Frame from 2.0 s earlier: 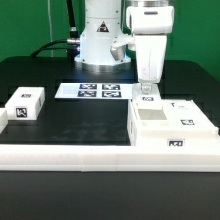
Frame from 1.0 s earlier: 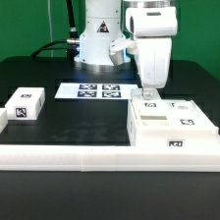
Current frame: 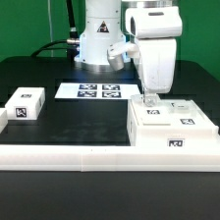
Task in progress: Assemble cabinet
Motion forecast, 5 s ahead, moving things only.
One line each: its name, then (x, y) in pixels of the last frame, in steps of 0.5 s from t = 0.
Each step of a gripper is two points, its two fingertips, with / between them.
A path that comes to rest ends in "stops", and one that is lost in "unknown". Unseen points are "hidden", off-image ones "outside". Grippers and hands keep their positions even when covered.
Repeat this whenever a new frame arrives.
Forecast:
white cabinet door: (151, 108) (152, 112) (153, 114) stops
gripper: (149, 104)/(148, 102) (152, 111)/(151, 110) (152, 114)/(149, 108) (154, 119)/(146, 103) (148, 96)/(152, 83) (150, 93)/(159, 81) (144, 92)/(173, 83) (144, 91)/(183, 84) (147, 91)/(190, 88) (148, 92)/(193, 90) (143, 98)/(185, 97)

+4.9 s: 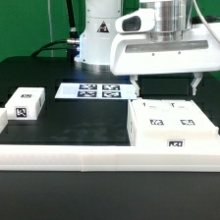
white cabinet door: (154, 115) (154, 115) (154, 115) (154, 115) (154, 115) (154, 115) (154, 115) (154, 115) (154, 115) (153, 114) (153, 109)
white cabinet door: (184, 115) (184, 115) (184, 115) (184, 115) (184, 115) (184, 115) (184, 115) (184, 115) (184, 115) (184, 114) (184, 109)
white cabinet body: (170, 125) (170, 125) (170, 125) (170, 125) (170, 125) (170, 125) (170, 125) (170, 125) (170, 125) (169, 125) (169, 120)
gripper: (144, 97)/(187, 95) (139, 102)/(181, 100) (134, 111)/(175, 110) (134, 115)/(175, 113) (139, 117)/(179, 116) (139, 117)/(179, 116) (132, 119)/(172, 118) (136, 119)/(170, 118) (150, 119)/(161, 118) (150, 119)/(160, 118) (151, 106)/(160, 106)

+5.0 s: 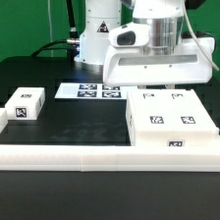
white cabinet door: (153, 109) (154, 106) (155, 103) (156, 102) (156, 102) (156, 101) (155, 101) (155, 101) (154, 107) (153, 118) (153, 118)
white cabinet door: (184, 109) (185, 106) (186, 103) (187, 102) (189, 102) (189, 101) (188, 101) (188, 101) (188, 107) (188, 118) (188, 118)
white cabinet body: (169, 120) (169, 117) (170, 114) (171, 111) (171, 108) (171, 106) (170, 104) (169, 103) (170, 106) (171, 111) (171, 111)
gripper: (151, 106)/(160, 106) (151, 94)/(160, 94) (154, 87)/(164, 87) (156, 78)/(165, 78) (158, 73)/(167, 73) (159, 65)/(169, 65) (161, 63)/(168, 63) (161, 63)/(167, 63) (161, 65)/(165, 65) (166, 61)/(167, 61) (158, 61)/(175, 60)

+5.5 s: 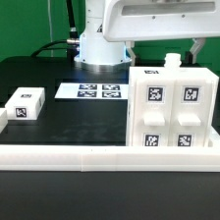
gripper: (140, 65)/(185, 63) (133, 70)/(177, 68) (129, 70)/(173, 69) (79, 77)/(122, 77) (64, 76)/(106, 77) (27, 79)/(69, 78) (6, 81)/(48, 79) (5, 89)/(45, 87) (6, 100)/(45, 99) (10, 104)/(44, 102) (13, 104)/(41, 103)

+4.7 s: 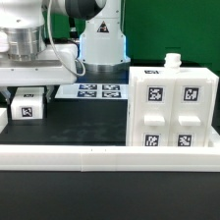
white cabinet top block: (28, 103) (29, 103) (48, 70) (70, 49) (93, 36) (122, 30) (154, 31) (177, 39) (176, 42) (176, 44) (181, 46)
gripper: (13, 104)/(41, 103) (13, 103)/(41, 103) (29, 73)/(58, 72) (66, 38)/(97, 37) (78, 36)/(110, 36) (94, 29)/(127, 29) (145, 30)/(182, 31) (157, 37)/(195, 38) (144, 41)/(182, 42) (151, 44)/(190, 43) (156, 45)/(196, 45)

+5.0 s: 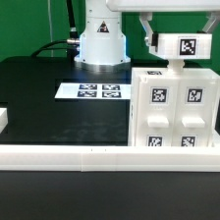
white cabinet door: (157, 120) (157, 120) (158, 120) (157, 120) (156, 120) (157, 120) (158, 120) (161, 120) stops
white cabinet door: (192, 120) (192, 120) (194, 120) (193, 120) (192, 120) (192, 120) (193, 120) (196, 120) (197, 121) stops
white cabinet body: (174, 112) (174, 112) (175, 112) (174, 112) (173, 112) (174, 112) (175, 112) (177, 112) (178, 112) stops
white cabinet top block: (181, 46) (181, 46) (183, 53) (182, 55) (181, 57) (180, 59) (178, 59) (177, 59) (180, 59) (182, 59) (184, 58)
gripper: (156, 45)/(196, 45) (157, 46)/(196, 45) (158, 51)/(198, 51) (157, 58)/(196, 57) (157, 58)/(196, 57) (157, 58)/(196, 57) (157, 58)/(198, 59) (159, 57)/(199, 60) (163, 56)/(195, 61) (168, 56)/(186, 62) (176, 55)/(182, 61)

